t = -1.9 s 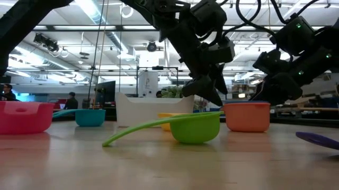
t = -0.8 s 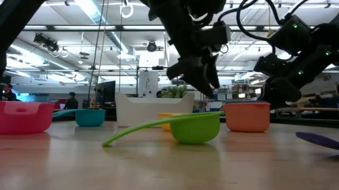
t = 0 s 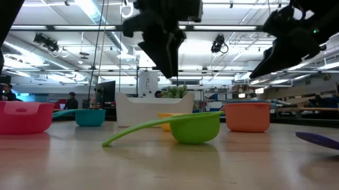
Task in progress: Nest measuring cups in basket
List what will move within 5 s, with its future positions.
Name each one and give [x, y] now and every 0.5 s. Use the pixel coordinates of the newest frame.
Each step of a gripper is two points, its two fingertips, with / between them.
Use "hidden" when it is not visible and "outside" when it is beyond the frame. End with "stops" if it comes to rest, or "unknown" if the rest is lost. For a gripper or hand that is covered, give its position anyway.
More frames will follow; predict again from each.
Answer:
robot's left gripper: [176, 76]/[170, 78] [160, 68]/[153, 68] [134, 62]/[125, 64] [112, 73]/[103, 78] [100, 71]/[94, 73] [88, 82]/[82, 86] [89, 84]/[87, 87] [91, 96]/[90, 94] [95, 98]/[95, 98] [95, 113]/[95, 115] [92, 115]/[92, 115]
robot's right gripper: [253, 75]/[250, 76] [256, 49]/[248, 52] [265, 44]/[254, 50] [264, 51]/[253, 56] [262, 52]/[251, 57] [255, 48]/[246, 50] [237, 49]/[232, 49] [231, 55]/[228, 53] [228, 58]/[225, 56] stops

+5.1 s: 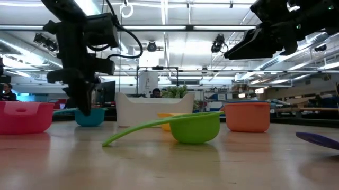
teal measuring cup: [86, 117] [86, 107] [91, 109] [96, 111] [101, 113] [106, 118] stops
robot's left gripper: [87, 115]/[87, 116] [72, 97]/[71, 97] [93, 96]/[92, 96] [92, 107]/[89, 107] [93, 106]/[88, 107] [104, 83]/[98, 82] [88, 86]/[91, 83] [51, 89]/[59, 87] [37, 107]/[49, 107] [32, 116]/[36, 116] outside
robot's right gripper: [228, 58]/[225, 57] [229, 58]/[225, 57] [229, 57]/[225, 57] [230, 59]/[226, 58] [230, 58]/[226, 58] [230, 58]/[226, 58] [232, 56]/[226, 57] [235, 54]/[227, 56] [236, 54]/[228, 55] [238, 55]/[229, 57] [239, 55]/[230, 57]

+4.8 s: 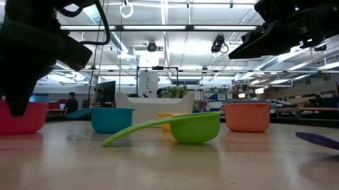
pink measuring cup: [17, 117] [35, 116] [53, 114] [71, 110] [58, 110] [64, 113] [61, 119] stops
robot's left gripper: [16, 116]/[16, 116] outside [27, 113]/[24, 113] [50, 111]/[46, 112] [31, 113]/[24, 114] [39, 124]/[21, 127] [52, 109]/[20, 112] [86, 81]/[65, 83] [108, 93]/[92, 96] [103, 107]/[87, 111] [96, 113]/[87, 114]
robot's right gripper: [239, 55]/[229, 57] [239, 55]/[230, 57] [237, 55]/[229, 58] [230, 45]/[225, 52] [226, 35]/[221, 43] stops

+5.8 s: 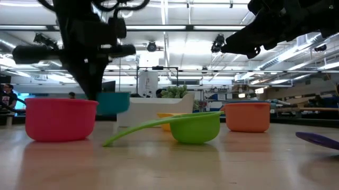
teal measuring cup: [108, 103] [81, 66] [62, 79] [61, 84] [56, 106] [56, 115] [60, 115] [63, 115] [63, 115] [66, 115] [73, 115]
pink measuring cup: [61, 119] [61, 119] [61, 119] [60, 119] [55, 120] [55, 120] [59, 120] [63, 121] [63, 121] [65, 121] [72, 121]
robot's left gripper: [96, 102]/[95, 102] [61, 66]/[59, 66] [47, 81]/[45, 81] [35, 83]/[32, 83] [36, 85]/[19, 86] [58, 85]/[42, 85] [76, 101]/[37, 100] [74, 105]/[33, 104] [77, 105]/[32, 103] [83, 112]/[43, 113] [79, 112]/[49, 112]

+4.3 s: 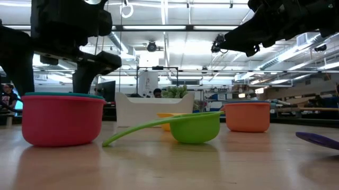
teal measuring cup: [63, 115] [70, 115] [85, 106] [119, 82] [161, 61] [195, 54] [213, 58] [227, 64] [230, 76] [233, 85] [225, 91]
pink measuring cup: [63, 121] [69, 121] [85, 112] [120, 88] [163, 66] [197, 58] [216, 61] [230, 67] [233, 79] [234, 88] [226, 94]
orange measuring cup: [246, 117] [246, 117] [246, 117] [246, 117] [246, 117] [246, 117] [246, 117] [246, 117] [245, 117] [241, 116] [229, 117]
blue measuring cup: [246, 114] [246, 114] [246, 114] [246, 114] [246, 114] [246, 114] [246, 114] [246, 114] [245, 113] [241, 113] [229, 114]
robot's left gripper: [79, 113]/[34, 114] [73, 112]/[41, 112] [88, 111]/[60, 114] [116, 88]/[92, 90] [165, 69]/[150, 75] [188, 60]/[177, 67] [207, 61]/[199, 70] [220, 67]/[212, 77] [226, 76]/[216, 84] [229, 84]/[219, 92] [220, 91]/[208, 99]
robot's right gripper: [224, 39]/[220, 46] [224, 39]/[220, 46] [225, 39]/[221, 46] [232, 37]/[227, 45] [249, 62]/[245, 69] [270, 92]/[268, 97] [281, 95]/[278, 99] [285, 91]/[282, 96] [280, 101]/[279, 106] [285, 97]/[283, 103] [281, 93]/[279, 99]

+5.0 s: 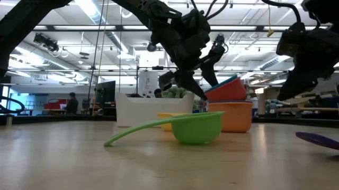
teal measuring cup: [225, 91] [216, 94] [215, 103] [217, 108] stops
pink measuring cup: [226, 94] [217, 97] [215, 106] [217, 111] stops
orange measuring cup: [229, 117] [219, 117] stops
blue measuring cup: [229, 114] [219, 114] stops
robot's left gripper: [220, 91]/[208, 99] [211, 97]/[198, 103] [218, 94]/[202, 103] [220, 89]/[206, 98] [214, 93]/[200, 101] [218, 84]/[205, 92] [216, 60]/[207, 66] [201, 68]/[191, 73] [171, 68]/[163, 71] [157, 67]/[149, 70] [131, 63]/[121, 67]
robot's right gripper: [281, 93]/[279, 99] [280, 92]/[277, 99] [279, 91]/[276, 98] [272, 91]/[270, 96] [264, 95]/[262, 100] [249, 89]/[247, 92] [250, 85]/[242, 86] [248, 76]/[237, 77] [241, 73]/[230, 75] [235, 77]/[224, 78] [233, 87]/[218, 83]

